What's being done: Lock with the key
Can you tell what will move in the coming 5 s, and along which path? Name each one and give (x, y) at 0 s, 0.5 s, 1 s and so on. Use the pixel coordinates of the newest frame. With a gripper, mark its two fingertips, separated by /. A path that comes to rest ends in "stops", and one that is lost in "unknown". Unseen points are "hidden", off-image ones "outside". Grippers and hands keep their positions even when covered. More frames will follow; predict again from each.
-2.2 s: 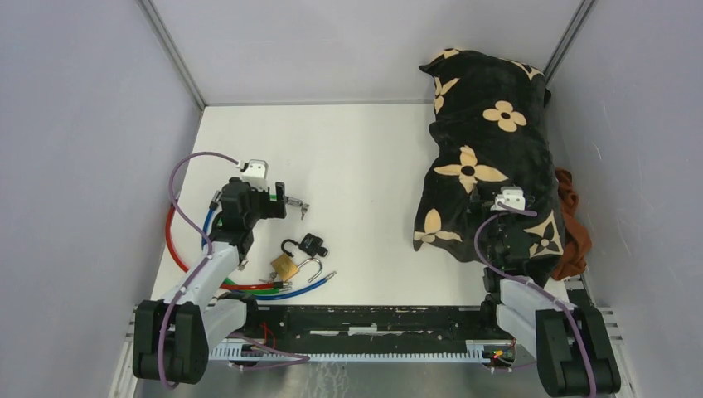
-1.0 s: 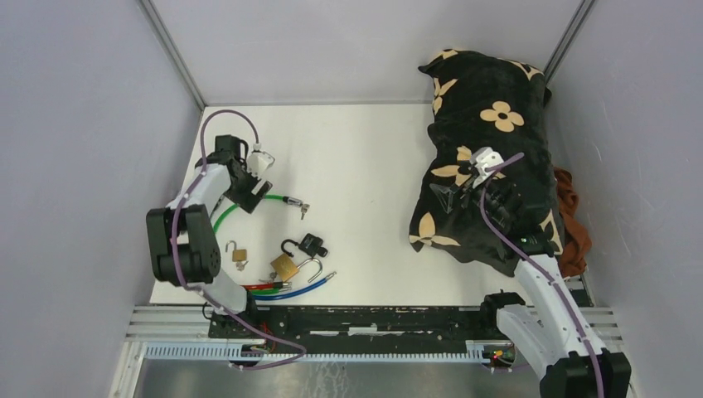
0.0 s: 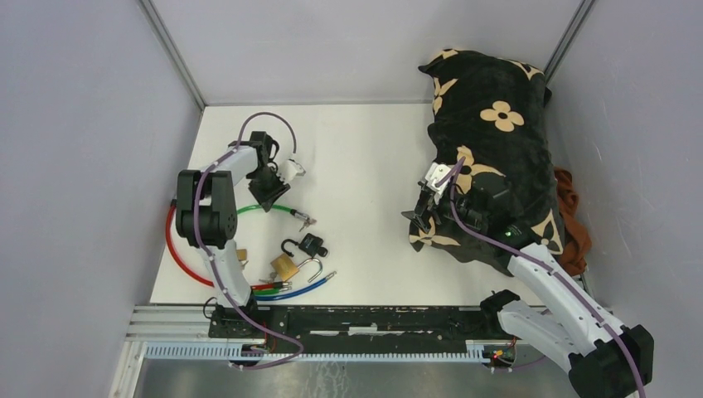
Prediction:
green cable lock: (256, 250) (273, 246) (277, 238) (279, 233) (292, 221) (313, 203) (333, 185) (331, 182) (310, 179) (287, 185) (282, 184)
small silver keys: (308, 222) (318, 206) (323, 229) (333, 231) (350, 219) (372, 203) (395, 188) (397, 191) (376, 201) (350, 212) (339, 211)
robot's left gripper: (265, 205)/(269, 210) (266, 195)/(266, 195) (281, 191)/(281, 191) (287, 185)/(287, 185) (280, 157)/(297, 188) (279, 191)/(305, 215) (289, 201)/(310, 220) (322, 211)/(323, 212) (309, 196)/(310, 198) stops
robot's right gripper: (402, 212)/(417, 183) (351, 199)/(359, 172) (321, 181)/(328, 161) (302, 204)/(303, 202) (338, 190)/(339, 188) (377, 174)/(377, 171) (385, 165)/(385, 161) (390, 166)/(390, 162) (350, 188)/(349, 185) (337, 198)/(336, 194) (331, 199)/(330, 195)

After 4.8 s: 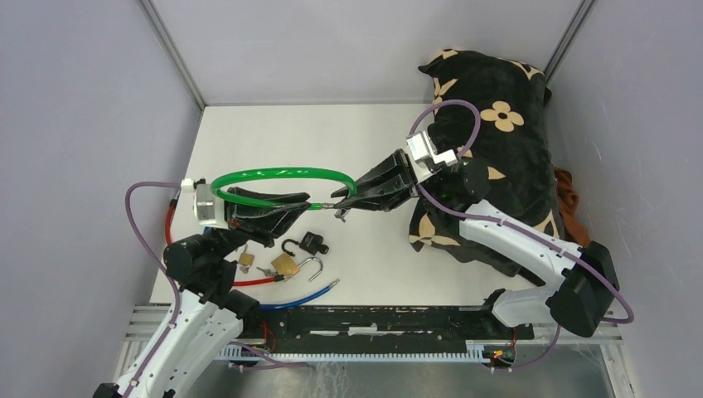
green cable lock: (283, 188) (279, 178) (279, 167) (309, 168) (353, 196) (375, 213) (384, 222) (387, 225) (389, 228) stops
small silver keys: (342, 214) (336, 207) (333, 200) (344, 211) (343, 245) (342, 252) (342, 250) (342, 250) (343, 250) hidden hidden
robot's left gripper: (308, 196)/(309, 198) (310, 192)/(310, 194) (309, 177)/(309, 180) (330, 188)/(331, 190) (347, 227)/(348, 228) (359, 233)/(359, 234) (361, 230)/(362, 232) (364, 232)/(364, 234) (364, 234)/(365, 236) (360, 236)/(362, 245) (354, 224)/(356, 248)
robot's right gripper: (333, 200)/(332, 196) (325, 197)/(324, 193) (324, 181)/(323, 177) (334, 189)/(335, 186) (352, 223)/(353, 222) (365, 236)/(373, 227) (373, 261)/(383, 242) (366, 224)/(365, 187) (379, 219)/(377, 200) (386, 225)/(385, 221) (390, 228)/(390, 224)

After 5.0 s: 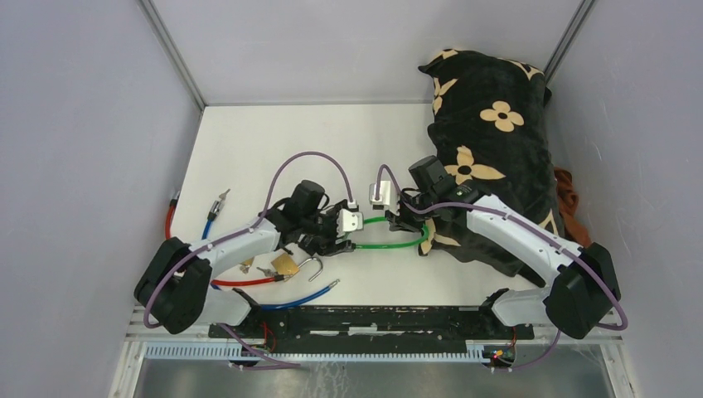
green cable lock: (388, 232) (388, 233) (388, 234) (386, 238) (384, 242) (384, 244) (389, 241) (391, 240) (394, 238) (403, 236) (408, 235)
robot's left gripper: (352, 224)/(352, 248) (339, 233)/(337, 255) (342, 243)/(342, 245) (342, 235)/(342, 238) (342, 233)/(342, 235) (342, 236)/(342, 238) (344, 240)/(344, 242) (345, 238)/(345, 240) (346, 231)/(346, 247) (329, 210)/(332, 231) (337, 220)/(339, 240)
robot's right gripper: (390, 228)/(391, 224) (390, 228)/(390, 225) (390, 231)/(390, 228) (389, 244)/(389, 217) (389, 206)/(396, 180) (364, 231)/(367, 213) (356, 248)/(357, 230) (348, 246)/(348, 234) (348, 243)/(348, 237) (359, 241)/(359, 235) (362, 242)/(362, 236)

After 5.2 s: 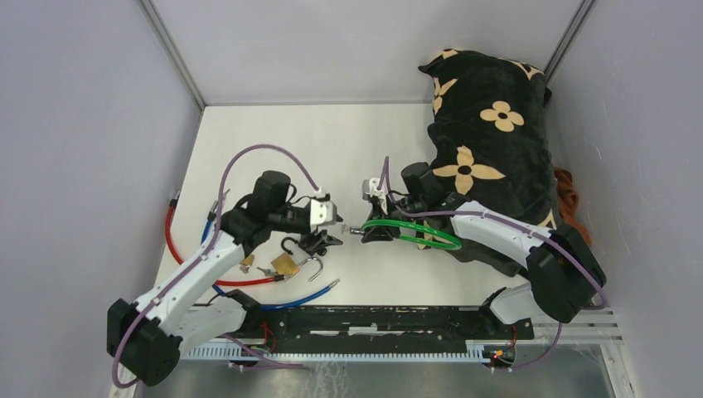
robot's left gripper: (342, 221)/(342, 241) (345, 215)/(345, 230) (345, 222)/(345, 222) (347, 236)/(347, 236) (351, 241)/(351, 241) (355, 240)/(355, 240) (348, 235)/(351, 249) (333, 216)/(336, 244) (359, 211)/(358, 240) (361, 211)/(361, 227) (362, 217)/(363, 223)
robot's right gripper: (362, 238)/(361, 232) (360, 237)/(360, 232) (359, 237)/(359, 231) (362, 239)/(361, 233) (364, 241)/(363, 235) (365, 239)/(365, 233) (362, 232)/(362, 225) (364, 227)/(363, 220) stops

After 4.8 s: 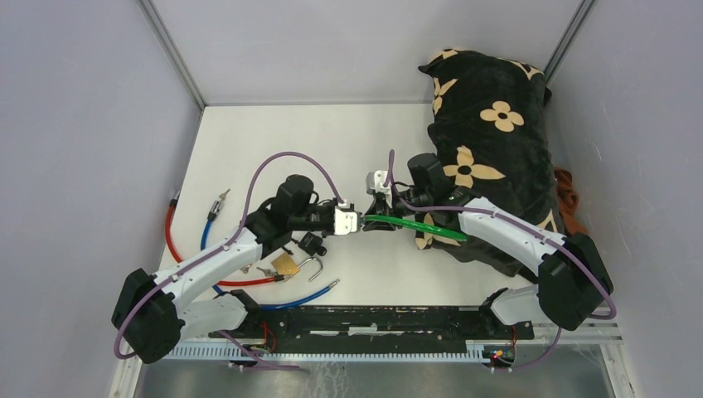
small silver keys: hidden hidden (354, 230) (354, 229) (354, 231) (354, 234) (351, 234) (347, 233) (344, 231) (343, 227) (341, 222)
robot's left gripper: (362, 217)/(362, 224) (362, 228)/(362, 234) (364, 228)/(364, 234) (364, 228)/(365, 234) (363, 230)/(364, 236) (360, 234)/(361, 239) (359, 232)/(360, 238) (344, 217)/(347, 241) (348, 227)/(348, 233) (351, 231)/(351, 231) (329, 221)/(329, 221)
robot's right gripper: (363, 227)/(362, 220) (364, 231)/(362, 207) (358, 223)/(357, 219) (358, 222)/(357, 219) (359, 226)/(357, 212) (369, 245)/(364, 221) (365, 238)/(365, 234) (367, 239)/(367, 234) (368, 239)/(367, 235) (369, 239)/(368, 234) (377, 232)/(376, 226)

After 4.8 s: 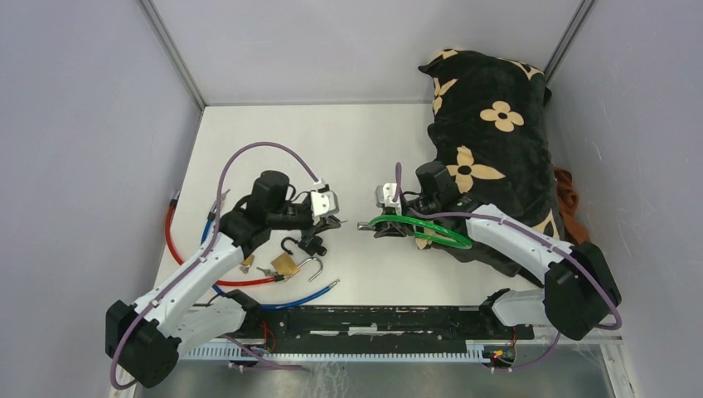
green cable lock: (417, 231) (415, 211) (415, 201) (416, 198) (406, 218) (401, 224) (393, 219) (383, 206) (376, 214) stops
small silver keys: (341, 222) hidden hidden hidden hidden hidden (361, 222) (361, 222) (361, 222) hidden hidden
robot's left gripper: (339, 224)/(339, 224) (328, 211)/(328, 211) (353, 212)/(353, 212) (366, 214)/(364, 236) (355, 189)/(363, 214) (364, 210)/(364, 210) (359, 211)/(359, 212) (317, 193)/(334, 212) (290, 194)/(313, 206) (278, 190)/(303, 200) (258, 183)/(286, 190)
robot's right gripper: (374, 233)/(373, 228) (377, 217)/(377, 212) (379, 185)/(382, 180) (386, 184)/(388, 180) (366, 217)/(367, 212) (359, 228)/(359, 223) (356, 227)/(356, 222) (375, 184)/(378, 180) (386, 185)/(391, 174) (367, 196)/(376, 171) (310, 241)/(321, 217)

